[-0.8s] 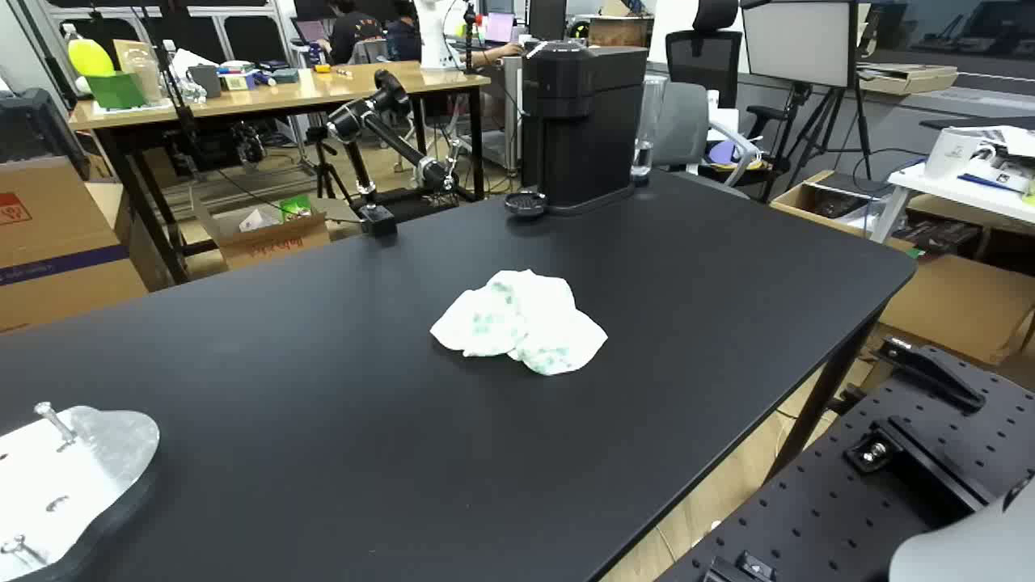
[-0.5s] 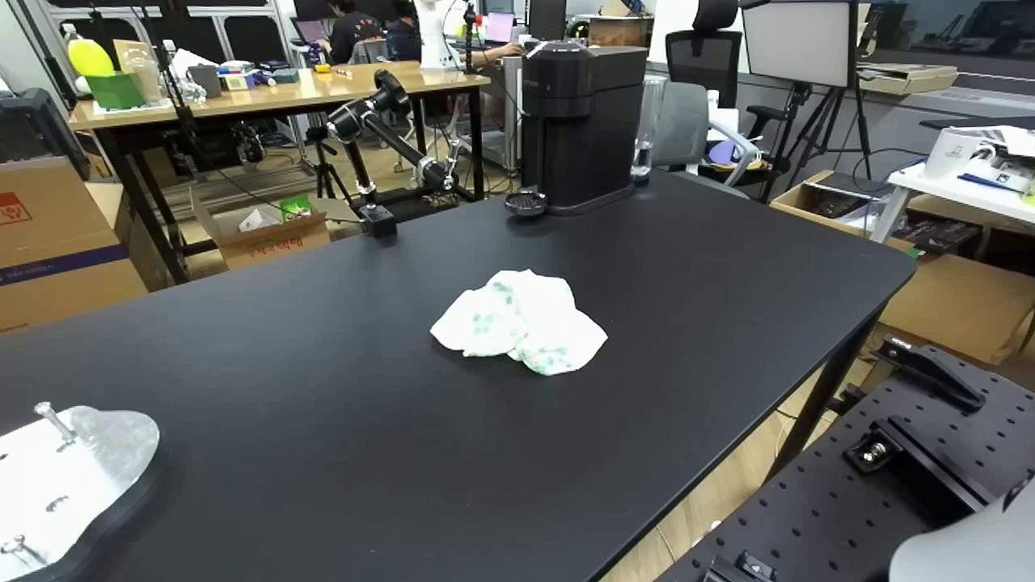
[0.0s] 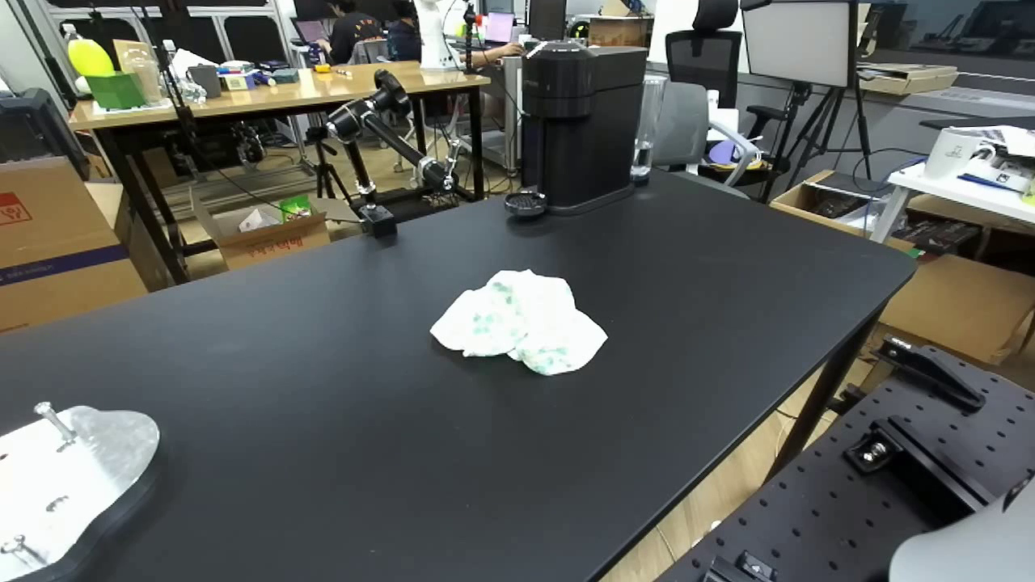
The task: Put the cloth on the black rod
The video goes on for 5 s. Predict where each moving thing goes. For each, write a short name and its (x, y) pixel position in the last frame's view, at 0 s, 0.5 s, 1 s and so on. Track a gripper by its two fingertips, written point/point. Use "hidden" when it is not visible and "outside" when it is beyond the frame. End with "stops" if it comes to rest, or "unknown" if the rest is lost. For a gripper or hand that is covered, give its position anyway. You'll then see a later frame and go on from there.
gripper: (747, 5)/outside (773, 73)/(707, 85) (694, 182)/(648, 204) (648, 251)/(606, 276) (629, 288)/(597, 318) (609, 319)/(590, 355) (609, 320)/(591, 356) (604, 314)/(586, 351) (568, 264)/(558, 309) (530, 299)/(524, 333) (521, 311)/(519, 320)

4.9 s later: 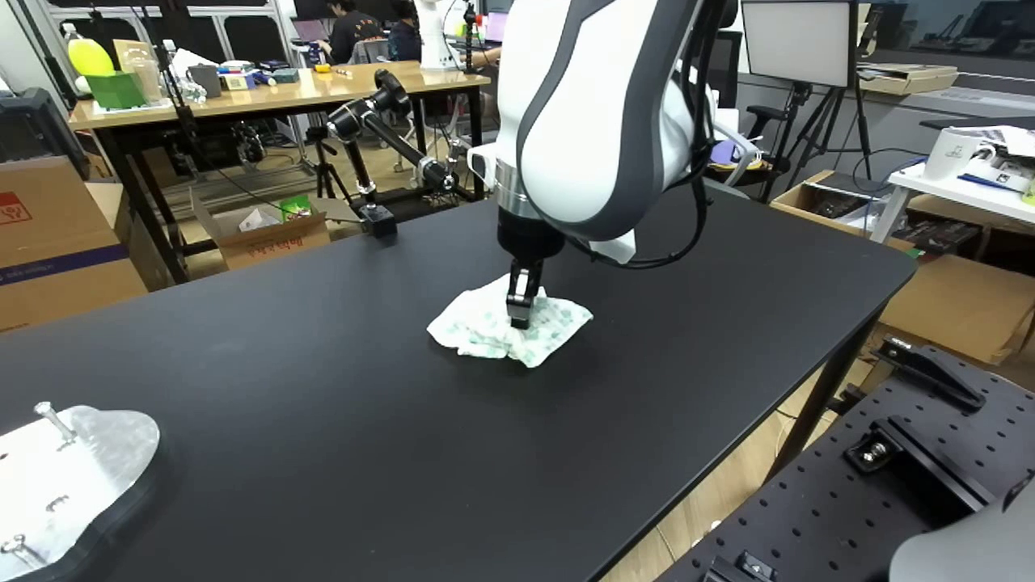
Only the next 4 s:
white cloth with green pattern: (509, 322) (481, 287) (452, 252) (440, 207) (432, 160) (425, 119) (436, 149) (429, 168) (411, 194)
gripper: (522, 310)/(519, 323) (499, 305)/(499, 306) (451, 215)/(451, 217) (415, 110)/(415, 111) (416, 42)/(415, 43) (470, 60)/(470, 61) (486, 114)/(486, 115) (474, 132)/(473, 134) (478, 117)/(465, 139)

